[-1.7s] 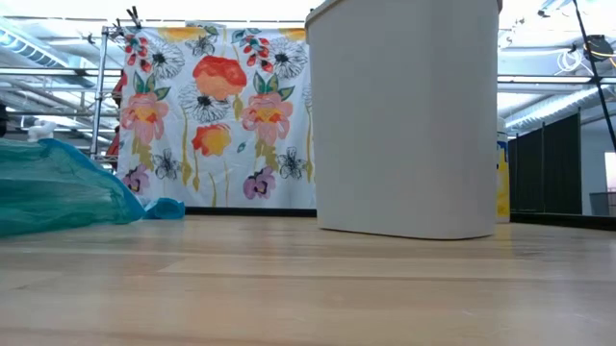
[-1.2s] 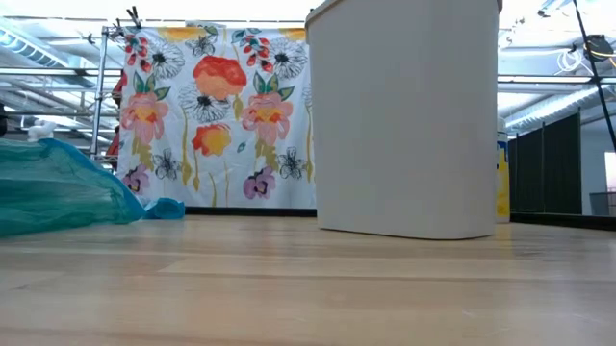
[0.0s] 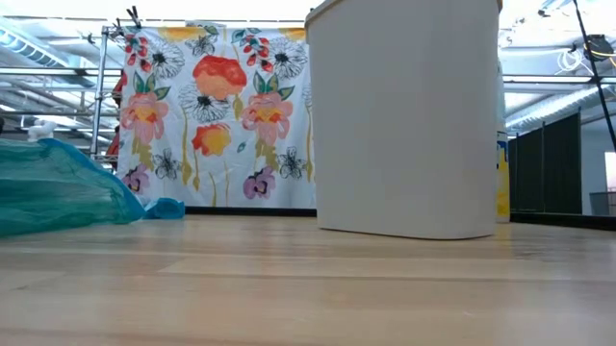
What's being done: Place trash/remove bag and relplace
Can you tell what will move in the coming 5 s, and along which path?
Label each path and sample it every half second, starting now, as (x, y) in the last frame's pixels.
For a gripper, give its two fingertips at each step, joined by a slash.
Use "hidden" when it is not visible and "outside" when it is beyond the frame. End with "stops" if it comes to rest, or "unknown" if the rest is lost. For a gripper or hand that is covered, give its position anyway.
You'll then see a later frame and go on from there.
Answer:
white trash bin: (404, 115) (404, 115) (404, 115) (400, 116) (392, 116) stops
filled blue trash bag: (464, 77) (520, 114) (519, 152) (513, 176) (513, 180) (513, 176) (512, 166) (512, 161) stops
robot's left gripper: outside outside outside outside outside outside (232, 1)/(232, 1) outside (209, 30)/(209, 30) (188, 65)/(190, 63) (153, 102)/(176, 98)
robot's right gripper: outside outside (476, 44)/(476, 44) (468, 129)/(468, 129) (489, 181)/(489, 181) (489, 185)/(500, 188) (479, 117)/(498, 124) (492, 78)/(510, 87) (538, 42)/(556, 53) (565, 19)/(585, 33) (566, 17)/(587, 33)

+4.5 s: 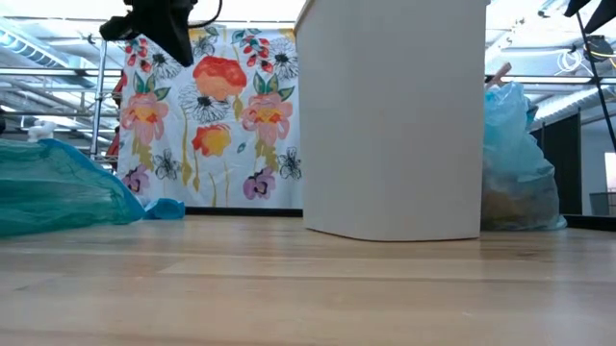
empty teal trash bag: (53, 188) (53, 188) (55, 191) (56, 194) (63, 191) (91, 168) (135, 130) (234, 36) hidden hidden hidden
robot's left gripper: (188, 65)/(190, 63) (153, 102)/(176, 98) (96, 93)/(122, 93) outside/(38, 148) outside/(43, 227) (136, 206)/(137, 205) (211, 90)/(211, 90) outside outside outside outside
robot's right gripper: (565, 19)/(585, 33) (566, 17)/(587, 33) (567, 17)/(586, 32) (567, 18)/(585, 32) (567, 18)/(586, 33) (565, 14)/(584, 31) (565, 17)/(583, 36) (551, 58)/(570, 74) (507, 57)/(523, 79) stops

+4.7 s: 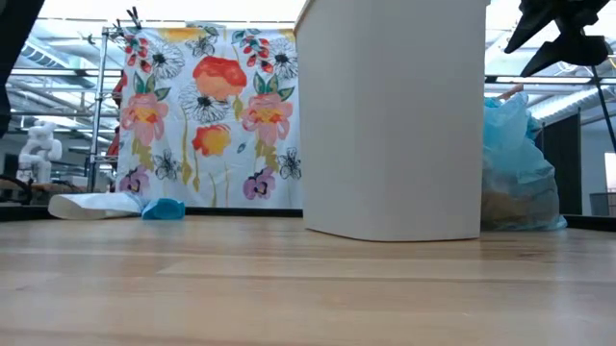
robot's right gripper: (504, 55)/(520, 78) (500, 48)/(515, 73) outside/(507, 24) outside/(524, 10) outside outside outside outside outside outside outside

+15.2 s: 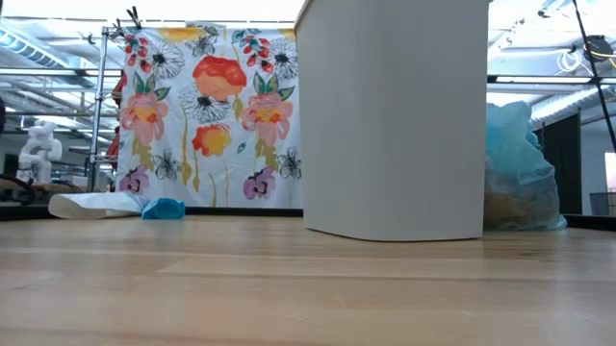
white trash bin: (393, 116) (393, 116) (393, 116) (393, 116) (393, 116) (393, 116) (401, 117) (416, 118) (422, 118) stops
empty teal trash bag: hidden hidden (366, 19) (368, 25) (371, 30) (372, 36) (382, 43) (397, 46) (404, 46) stops
robot's left gripper: outside outside outside (308, 12)/(308, 12) (306, 12)/(306, 12) (285, 20)/(285, 20) (295, 33)/(295, 33) (312, 7)/(312, 7) outside outside outside
robot's right gripper: outside outside outside (354, 2)/(354, 2) (386, 5)/(386, 5) (392, 36)/(392, 36) (405, 81)/(405, 81) (423, 48)/(423, 48) (442, 20)/(442, 20) (466, 7)/(466, 7) outside

